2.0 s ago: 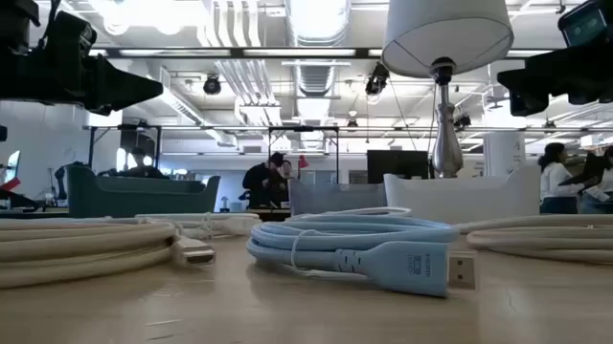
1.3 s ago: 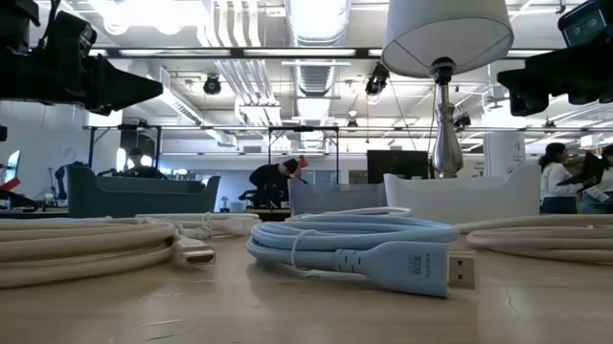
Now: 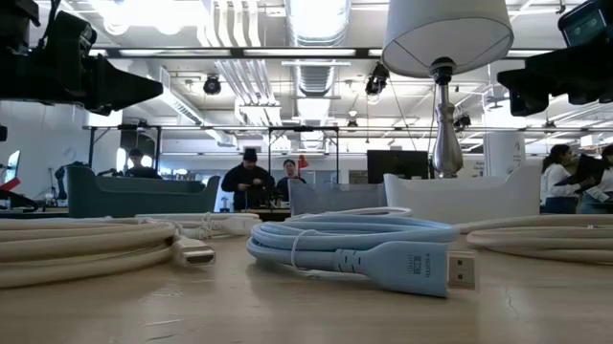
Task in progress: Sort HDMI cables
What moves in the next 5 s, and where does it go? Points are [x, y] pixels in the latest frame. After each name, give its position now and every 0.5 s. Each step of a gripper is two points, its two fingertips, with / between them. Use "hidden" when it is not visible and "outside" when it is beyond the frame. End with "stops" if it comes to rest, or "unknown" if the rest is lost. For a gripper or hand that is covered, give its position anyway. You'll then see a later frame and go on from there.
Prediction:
robot's left gripper: [160, 98]/[159, 95] [160, 98]/[159, 95] [160, 98]/[159, 95] [160, 98]/[159, 95] [160, 98]/[159, 95] [160, 98]/[159, 95] [160, 98]/[159, 95] [160, 96]/[160, 90] [160, 96]/[160, 90] [165, 47]/[163, 39] [190, 13]/[188, 5]

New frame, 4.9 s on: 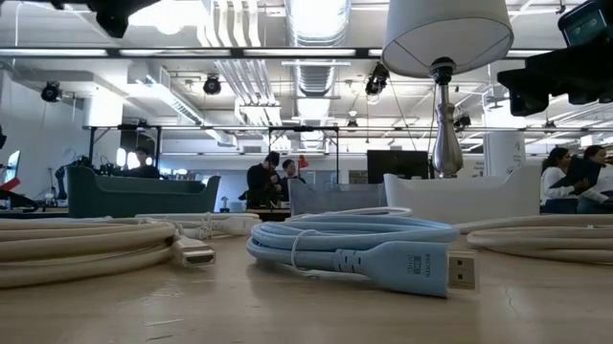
white coiled HDMI cable: [198, 226] [198, 226] [198, 226] [198, 226] [198, 226] [198, 226] [198, 226] [198, 226] [214, 201] [192, 138] [149, 137]
robot's left gripper: [183, 9]/[181, 0] [210, 45]/[205, 37] [219, 77]/[211, 69] [220, 79]/[212, 72] [217, 84]/[209, 76] [218, 141]/[207, 133] [213, 173]/[203, 162] [200, 225]/[192, 222] [203, 213]/[203, 212] [210, 113]/[210, 113] [152, 135]/[152, 135]
robot's right gripper: [522, 66]/[499, 79] [522, 66]/[499, 79] [522, 67]/[499, 79] [522, 67]/[499, 79] [521, 62]/[499, 80] outside/[493, 4] [434, 14]/[426, 29] [380, 101]/[379, 113] [356, 113]/[356, 123] stops

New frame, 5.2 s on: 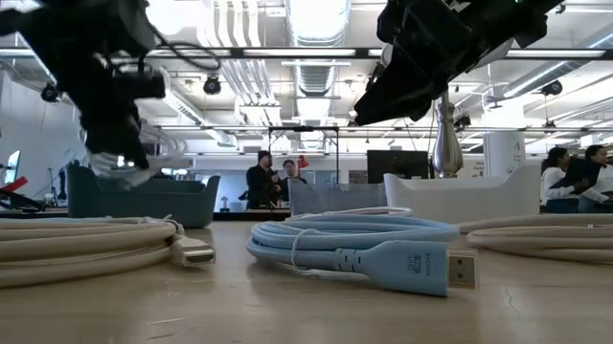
white coiled HDMI cable: [134, 157] [132, 177] [132, 186] stops
white coiled HDMI cable: [349, 221] [349, 221] [349, 221] [349, 221] [349, 221] [340, 216] [329, 211] [318, 206] [305, 195] [291, 184] [278, 173]
robot's left gripper: [144, 161]/[145, 161] [139, 192]/[139, 193] [150, 179]/[152, 186] [190, 144]/[193, 149] [196, 142]/[200, 146] [197, 144]/[200, 147] [197, 144]/[200, 148] [200, 149]/[201, 149] [239, 104]/[227, 102] [249, 160]/[236, 166] [250, 165]/[241, 172]
robot's right gripper: [356, 112]/[357, 122] [356, 112]/[357, 122] [355, 113]/[355, 121] [345, 118]/[346, 129] [315, 192]/[323, 196] [328, 242]/[337, 237] [328, 240]/[337, 237] [321, 227]/[322, 227] [287, 183]/[288, 184] [274, 169]/[275, 170] [259, 154]/[260, 156]

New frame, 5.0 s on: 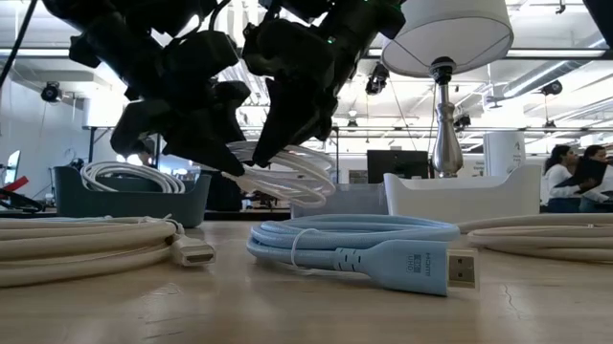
white coiled HDMI cable: [278, 173] [261, 173] [244, 174] [225, 174] [194, 175] [163, 175] [138, 176] [140, 179] stops
robot's left gripper: [250, 165]/[241, 172] [244, 170]/[243, 171] [234, 155]/[234, 155] [225, 138]/[225, 139] [191, 103]/[191, 104] [146, 159]/[146, 160] [146, 170]/[144, 178] [185, 140]/[182, 150] [193, 141]/[189, 152] [190, 145]/[187, 156] [190, 147]/[186, 158]
robot's right gripper: [259, 154]/[260, 156] [258, 156]/[262, 158] [273, 160]/[280, 161] [305, 142]/[310, 143] [315, 151]/[319, 150] [312, 150]/[316, 150] [312, 150]/[315, 150] [313, 151]/[316, 152] [354, 177]/[353, 181] [355, 208]/[359, 213] [352, 238]/[358, 241]

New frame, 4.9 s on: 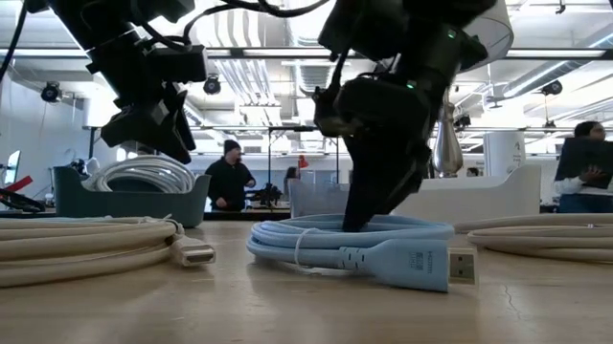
light blue coiled HDMI cable: [355, 248] [363, 246] [355, 205] [347, 164] [344, 156] [344, 169] [344, 182] stops
light blue coiled HDMI cable: [72, 230] [72, 230] [72, 230] [72, 230] [72, 230] [72, 230] [72, 230] [72, 230] [72, 230] [75, 230] [95, 213]
robot's left gripper: [191, 145]/[188, 156] [187, 152]/[182, 163] [196, 150]/[191, 161] [199, 149]/[194, 161] [200, 149]/[194, 161] [199, 150]/[194, 161] [196, 162]/[187, 172] [79, 200]/[49, 200] [92, 224]/[64, 232] [137, 194]/[111, 202] [142, 235]/[116, 247]
robot's right gripper: [350, 232]/[356, 236] [334, 227]/[334, 227] [305, 108]/[305, 108] [345, 111]/[345, 111] [346, 148]/[347, 147] [346, 161]/[347, 158] [353, 163]/[356, 156] [354, 154]/[357, 147] [337, 137]/[339, 131] [331, 134]/[333, 128] [327, 133]/[330, 128]

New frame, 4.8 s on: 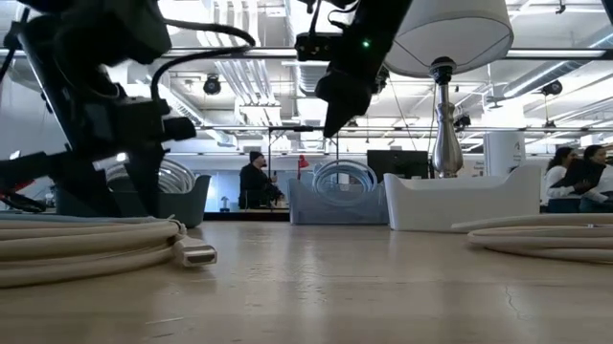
light blue coiled HDMI cable: [77, 229] [124, 189] [215, 116] [289, 118] [343, 151] [332, 190] stops
beige coiled HDMI cable: [94, 252] [104, 256] [110, 259] stops
robot's left gripper: [152, 214]/[127, 226] [142, 235]/[138, 237] [241, 106]/[241, 108] [305, 77]/[307, 78] [322, 141]/[324, 142] [315, 166]/[320, 172] [313, 149]/[319, 157] [304, 165]/[308, 173] [318, 120]/[323, 124] [316, 103]/[319, 100] [301, 122]/[303, 118]
robot's right gripper: [328, 133]/[331, 128] [326, 133]/[329, 127] [358, 114]/[361, 110] [412, 119]/[415, 120] [431, 113]/[433, 114] [431, 125]/[433, 126] [440, 152]/[441, 153] [427, 137]/[430, 141] [560, 115]/[556, 130] outside outside

